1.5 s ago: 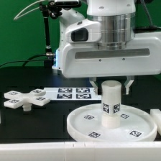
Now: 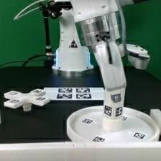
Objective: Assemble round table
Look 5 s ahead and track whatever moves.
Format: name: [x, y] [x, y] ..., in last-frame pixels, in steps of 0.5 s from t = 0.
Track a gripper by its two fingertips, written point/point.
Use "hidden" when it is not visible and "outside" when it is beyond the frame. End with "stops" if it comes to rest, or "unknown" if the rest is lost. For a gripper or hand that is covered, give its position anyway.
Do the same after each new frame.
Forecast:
gripper: [112, 93]/[116, 99] [115, 93]/[115, 100] [112, 93]/[121, 102] [105, 94]/[129, 99] [102, 98]/[133, 97] [102, 101]/[133, 95] [111, 103]/[133, 93] [112, 106]/[125, 95] [114, 107]/[117, 96] [118, 107]/[111, 97] [119, 107]/[108, 98]

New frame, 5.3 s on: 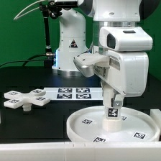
gripper: [115, 106]/[108, 99] [111, 106]/[109, 99] [107, 106]/[113, 100] [104, 106]/[116, 100] [102, 105]/[119, 101] [102, 103]/[121, 103] [103, 102]/[121, 104] [108, 101]/[121, 105] [111, 101]/[121, 106] [107, 100]/[130, 105] [103, 103]/[132, 102]

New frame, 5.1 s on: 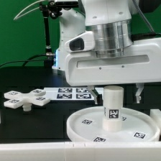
gripper: [102, 103]/[132, 102] [102, 105]/[131, 100] [105, 107]/[126, 99] [116, 108]/[124, 98] [118, 109]/[117, 98] [119, 109]/[109, 98] [115, 107]/[109, 100] [112, 107]/[110, 100] [107, 107]/[112, 100] [104, 105]/[116, 100] [103, 104]/[119, 101]

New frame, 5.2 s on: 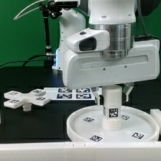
gripper: [102, 104]/[120, 101] [102, 103]/[121, 102] [103, 102]/[121, 103] [105, 101]/[120, 104] [105, 99]/[131, 104] [107, 99]/[137, 101] [105, 96]/[134, 96] [84, 89]/[112, 87] [80, 91]/[108, 89] [55, 94]/[81, 92] [34, 91]/[60, 89]

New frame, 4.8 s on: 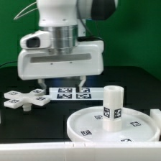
white cross-shaped table base: [27, 99] [27, 99] [27, 99] [27, 99] [27, 99] [27, 99] [27, 99] [27, 99] [27, 99] [27, 99] [49, 91]
gripper: [47, 94]/[73, 92] [22, 89]/[48, 87] [13, 89]/[39, 88] [11, 90]/[36, 88] [12, 96]/[37, 94] [12, 97]/[38, 95] [13, 98]/[38, 95] [14, 100]/[38, 97] [15, 100]/[36, 98] [18, 100]/[34, 98] [24, 99]/[41, 97]

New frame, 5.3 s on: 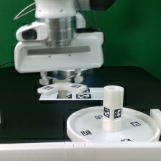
white cylindrical table leg: [113, 105] [113, 105] [113, 105] [113, 105] [113, 105] [112, 105] [111, 104] [110, 104] [110, 105] [110, 105] [112, 105]
white cross-shaped table base: [62, 86] [70, 84] [85, 77] [95, 75] [108, 74] [114, 74] [113, 79] [112, 82] [112, 84] stops
gripper: [49, 89]/[67, 87] [52, 89]/[70, 87] [81, 75]/[101, 74] [81, 72]/[101, 71] [98, 65]/[119, 64] [103, 74]/[124, 72] [101, 80]/[122, 78] [101, 84]/[121, 82] [101, 85]/[121, 83] [101, 85]/[121, 83] [102, 84]/[123, 83]

